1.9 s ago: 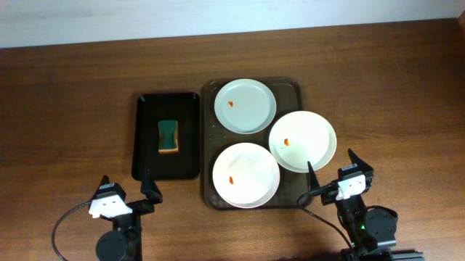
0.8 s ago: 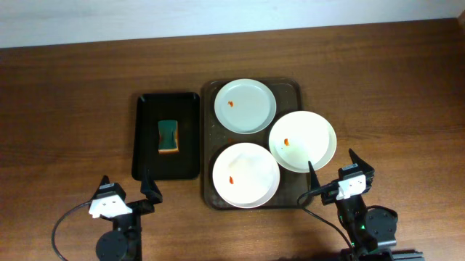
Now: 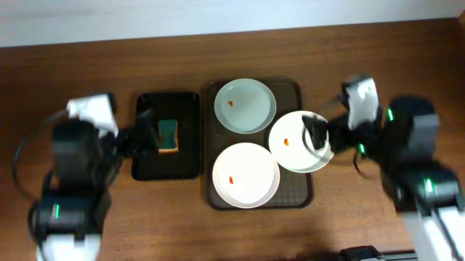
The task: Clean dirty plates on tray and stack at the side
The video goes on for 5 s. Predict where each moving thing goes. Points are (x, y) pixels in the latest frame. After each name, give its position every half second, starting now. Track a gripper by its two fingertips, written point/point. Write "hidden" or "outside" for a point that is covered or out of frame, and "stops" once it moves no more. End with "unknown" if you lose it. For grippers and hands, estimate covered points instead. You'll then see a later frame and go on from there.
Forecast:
green and orange sponge: (168, 136) (168, 136) (169, 145) (170, 146) (171, 147) (174, 116) (215, 84) (241, 113) (225, 116) (163, 126) (161, 125)
pale blue plate: (245, 106) (245, 106) (245, 106) (245, 106) (245, 106) (245, 106) (245, 106) (248, 114) (244, 115) (246, 115) (246, 107)
robot's left gripper: (107, 118)/(150, 111) (159, 134)/(176, 131) (158, 139)/(178, 136) (166, 137)/(169, 136) (173, 139)/(173, 139) (178, 103)/(178, 103) (217, 76)/(217, 76) (248, 106)/(248, 106) (217, 106)/(217, 106) (158, 115)/(169, 113) (91, 95)/(133, 81)
robot's right gripper: (304, 116)/(341, 100) (280, 113)/(308, 105) (280, 114)/(307, 107) (280, 115)/(307, 108) (280, 117)/(308, 110) (276, 98)/(294, 96) (272, 109)/(275, 109) (276, 109)/(276, 109) (273, 113)/(273, 113) (275, 114)/(275, 114) (274, 100)/(274, 100)

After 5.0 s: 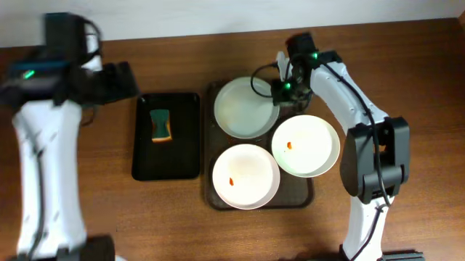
pale blue plate: (246, 107) (191, 102) (188, 99) (225, 92) (305, 112) (369, 128) stops
cream plate: (305, 146) (305, 146) (305, 146) (305, 146) (305, 146) (305, 146) (293, 136) (249, 107) stops
robot's left gripper: (91, 95)/(133, 81) (77, 103)/(122, 88) (77, 104)/(122, 89) (77, 104)/(122, 89) (77, 105)/(122, 89) (77, 103)/(122, 87) (77, 103)/(121, 87) (79, 102)/(123, 87) (131, 104)/(159, 97) (162, 125)/(162, 125) (156, 130)/(168, 127)
robot's right gripper: (274, 100)/(274, 100) (210, 87)/(210, 87) (206, 85)/(206, 85) (257, 79)/(257, 79) (399, 139)/(399, 139) (338, 126)/(352, 133) (331, 132)/(331, 132) (281, 112)/(289, 113) (287, 106)/(296, 106) stops

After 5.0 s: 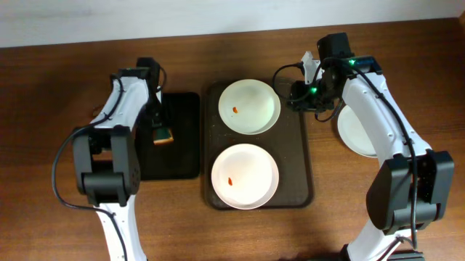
green and orange sponge: (162, 131) (162, 141) (174, 118) (206, 104) (242, 112) (242, 121) (198, 110) (167, 121) (162, 124) hidden hidden
cream plate: (249, 107) (249, 107) (249, 107) (253, 112) (257, 117) (257, 117) (255, 120) (255, 121) (213, 112) (191, 109) (177, 109)
robot's left gripper: (156, 130)/(168, 127) (152, 132)/(170, 128) (167, 124)/(167, 124) (211, 95)/(211, 95) (248, 98)/(248, 98) (240, 115)/(240, 115) (201, 96)/(201, 96) (154, 114)/(175, 112) (89, 86)/(134, 76) (66, 92)/(118, 80) (66, 92)/(118, 80)
robot's right gripper: (286, 105)/(297, 106) (286, 102)/(297, 102) (284, 99)/(295, 98) (278, 125)/(282, 126) (286, 120)/(286, 120) (286, 122)/(286, 122) (284, 124)/(284, 124) (283, 124)/(284, 124) (256, 88)/(257, 88) (198, 96)/(198, 96) (200, 93)/(200, 93)

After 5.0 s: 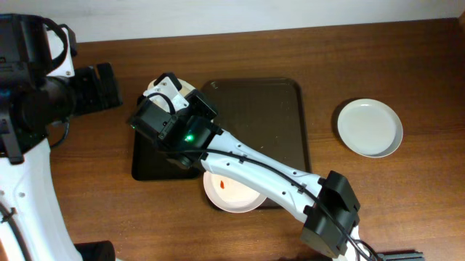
green and orange sponge: hidden hidden (162, 124) (162, 124) (162, 124) (162, 126) (163, 130) (165, 135) (167, 135) (173, 130) (201, 119)
cream plate: (177, 109) (294, 113) (366, 120) (369, 125) stops
pale pink plate: (237, 180) (237, 180) (237, 180) (238, 180) (248, 160) (262, 131) (260, 135) (259, 138) stops
robot's left gripper: (66, 92)/(118, 80) (66, 87)/(118, 75) (68, 86)/(120, 74) (67, 84)/(119, 72) (67, 83)/(119, 72) (82, 85)/(130, 74) (141, 120)/(159, 117) (157, 131)/(173, 130) (167, 132)/(167, 132) (175, 128)/(175, 128) (193, 111)/(193, 111)
robot's right gripper: (200, 93)/(200, 93) (327, 82)/(327, 82) (388, 142)/(396, 153) (285, 145)/(298, 145) (278, 166)/(279, 166) (286, 136)/(295, 136) (285, 136)/(293, 135) (284, 136)/(293, 135) (282, 137)/(295, 135) (281, 137)/(296, 135) (287, 138)/(294, 137)

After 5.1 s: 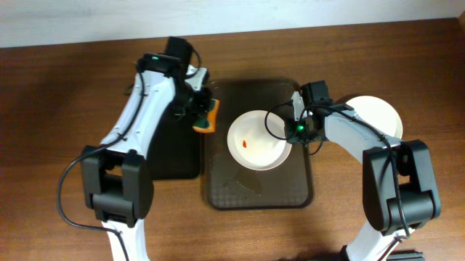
green and orange sponge: (206, 117) (243, 117) (250, 129) (226, 125) (175, 125) (164, 122) (164, 121) hidden hidden (164, 121) (164, 121)
pale pink plate: (259, 140) (265, 130) (262, 131) (257, 134) (258, 134) (240, 110) (183, 112) (181, 112) (224, 114) (326, 121) (368, 124)
robot's left gripper: (207, 113)/(207, 113) (251, 109)/(251, 109) (260, 128)/(260, 128) (209, 113)/(209, 113) (161, 112)/(167, 111) (77, 97)/(121, 82) stops
robot's right gripper: (286, 136)/(292, 135) (293, 129)/(293, 129) (293, 130)/(293, 130) (288, 134)/(288, 134) (289, 134)/(289, 134) (284, 110)/(284, 110) (207, 93)/(208, 92) (201, 97)/(201, 97) (219, 99)/(220, 99) (390, 127)/(390, 127) (345, 102)/(359, 110)

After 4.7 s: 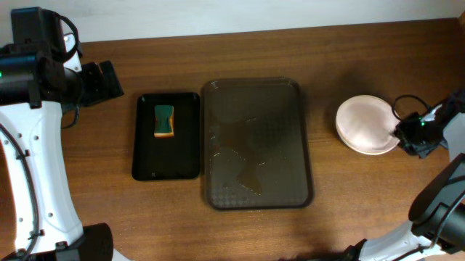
robot's left gripper: (74, 98)/(118, 83) (74, 98)/(118, 83) (74, 99)/(118, 83) (74, 99)/(118, 83) (74, 99)/(118, 83) (70, 103)/(115, 87) (73, 139)/(117, 124) (96, 172)/(134, 161) (103, 176)/(139, 165) stops
robot's right gripper: (388, 133)/(397, 143) (292, 104)/(316, 106) (304, 117)/(336, 106) (327, 161)/(369, 151) (319, 160)/(357, 150) stops

